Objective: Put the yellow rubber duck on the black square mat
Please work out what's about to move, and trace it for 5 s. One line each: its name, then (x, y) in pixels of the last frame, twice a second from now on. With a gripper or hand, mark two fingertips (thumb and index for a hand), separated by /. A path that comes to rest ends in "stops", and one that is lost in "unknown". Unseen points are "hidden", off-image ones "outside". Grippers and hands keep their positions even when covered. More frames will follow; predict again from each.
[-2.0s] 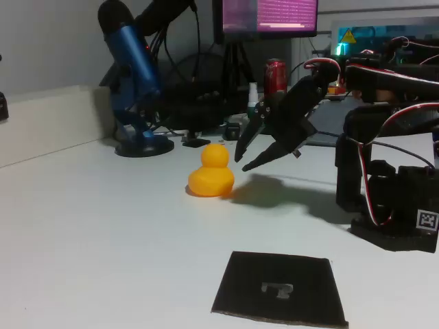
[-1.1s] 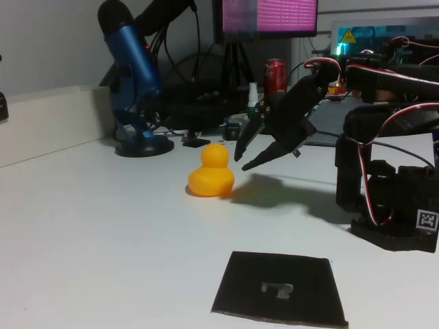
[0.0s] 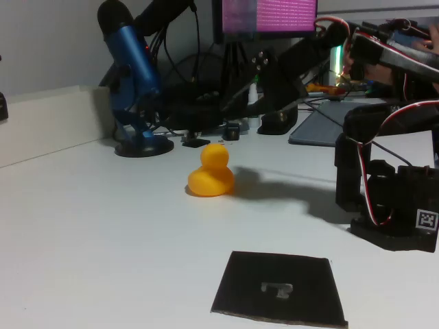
human hand on the left: (348, 58)/(344, 63) (340, 56)/(334, 48) (337, 59)/(329, 54) (337, 55)/(329, 50) (342, 36)/(334, 31) (345, 36)/(339, 31) (345, 36)/(340, 31) (345, 36)/(340, 31) (348, 34)/(344, 34) (354, 33)/(349, 37) (353, 42)/(348, 47)
human hand on the right: (416, 45)/(430, 27) (423, 50)/(421, 12) (424, 49)/(425, 5) outside outside outside outside (427, 100)/(433, 92) stops
gripper: (224, 117)/(221, 112) (208, 126)/(204, 122) (199, 141)/(195, 138) (197, 141)/(193, 138) (204, 85)/(200, 82) (231, 85)/(227, 82) (237, 84)/(234, 81) (237, 84)/(234, 81) (248, 82)/(233, 67) (264, 79)/(250, 62) (281, 97)/(268, 83)

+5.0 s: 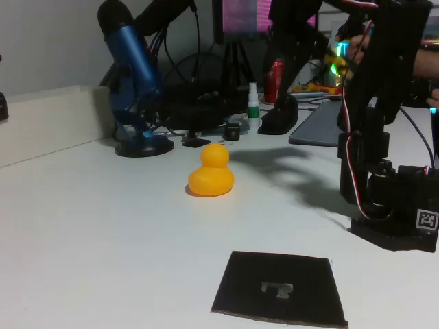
human hand on the left: (353, 42)/(348, 47) (347, 43)/(342, 49) (341, 48)/(325, 46) (337, 50)/(322, 47) (334, 53)/(319, 50) (333, 57)/(316, 56) (329, 65)/(316, 68) (329, 66)/(316, 69) stops
human hand on the right: (428, 101)/(432, 93) (427, 101)/(432, 92) (427, 101)/(432, 93) (427, 101)/(432, 93) (419, 95)/(422, 85) (399, 79)/(397, 65) (391, 71)/(388, 58) (391, 72)/(388, 59) (391, 75)/(388, 63) (390, 80)/(386, 69) (388, 85)/(387, 71)
gripper: (281, 97)/(268, 83) (269, 112)/(254, 102) (243, 119)/(222, 108) (240, 122)/(219, 111) (230, 117)/(210, 105) (228, 132)/(208, 122) (231, 153)/(211, 146) (232, 157)/(212, 151) (232, 157)/(212, 151) (232, 157)/(212, 150) (241, 154)/(222, 147)

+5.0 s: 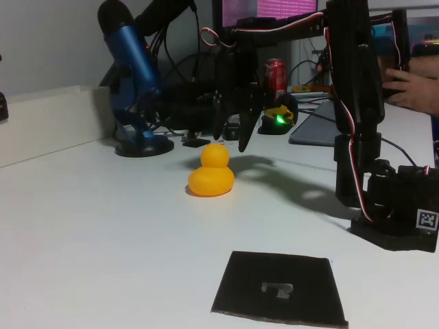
human hand on the left: (331, 66)/(319, 69) (329, 67)/(317, 69) (328, 68)/(315, 70) (326, 69)/(313, 69) (326, 69)/(312, 65) (326, 66)/(313, 62) (327, 66)/(313, 63) (327, 69)/(313, 69) (327, 71)/(313, 73) stops
gripper: (241, 154)/(222, 147) (236, 156)/(216, 149) (228, 159)/(207, 152) (222, 161)/(200, 155) (222, 161)/(200, 155) (220, 155)/(198, 148) (222, 160)/(199, 154) (222, 161)/(199, 155) (224, 168)/(201, 163) (223, 168)/(201, 163) (224, 169)/(208, 165)

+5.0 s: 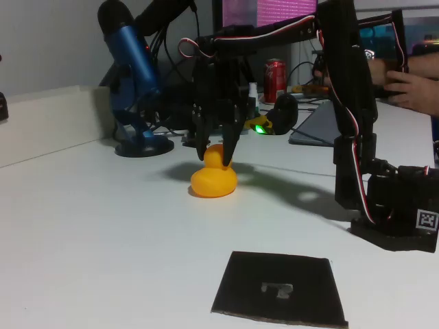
yellow rubber duck: (215, 173) (215, 173) (216, 173) (208, 136) (199, 120) (192, 111) (223, 137) (258, 191) (278, 230) (276, 237) (273, 244)
human hand on the left: (327, 71)/(317, 73) (327, 71)/(317, 73) (327, 71)/(318, 73) (336, 48)/(325, 49) (349, 41)/(336, 40) (362, 39)/(349, 35) (372, 38)/(363, 36) outside outside outside outside
human hand on the right: (387, 86)/(388, 73) (387, 86)/(388, 73) (387, 86)/(388, 73) (385, 89)/(388, 76) (389, 90)/(393, 78) (395, 91)/(399, 80) (407, 92)/(411, 80) (410, 92)/(412, 80) (410, 92)/(410, 80) stops
gripper: (224, 169)/(208, 165) (224, 169)/(208, 165) (224, 169)/(211, 166) (215, 140)/(203, 135) (218, 88)/(207, 79) (197, 96)/(181, 87) (228, 122)/(208, 117) (258, 177)/(238, 181) (280, 220)/(264, 232) (282, 221)/(255, 243) (247, 205)/(209, 222)

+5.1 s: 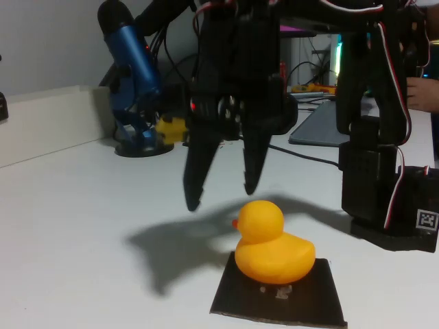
human hand on the left: outside outside (340, 24)/(327, 29) (343, 29)/(329, 32) (342, 29)/(328, 32) (339, 31)/(325, 33) (342, 27)/(329, 28) (345, 41)/(335, 40) (348, 55)/(339, 52) (350, 70)/(341, 67) (352, 83)/(343, 79)
human hand on the right: (406, 91)/(406, 80) (397, 92)/(396, 81) (385, 95)/(389, 82) (385, 95)/(390, 82) (387, 86)/(391, 72) (394, 48)/(399, 28) (396, 46)/(403, 26) (402, 52)/(409, 37) (405, 56)/(412, 43) outside outside
gripper: (241, 199)/(203, 214) (163, 122)/(117, 108) (166, 48)/(139, 27) (200, 45)/(195, 39) (192, 45)/(188, 40) (188, 50)/(184, 45) (198, 24)/(194, 18) (223, 53)/(218, 48) (229, 134)/(225, 128) (237, 145)/(233, 138) (236, 144)/(232, 137)

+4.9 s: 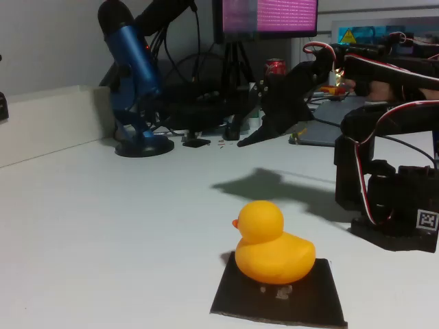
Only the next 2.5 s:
human hand on the left: (351, 82)/(342, 79) (357, 84)/(346, 82) (364, 86)/(353, 84) outside outside outside
gripper: (236, 144)/(232, 137) (236, 144)/(232, 137) (236, 144)/(232, 137) (236, 142)/(232, 135) (237, 145)/(233, 139) (246, 169)/(241, 163)

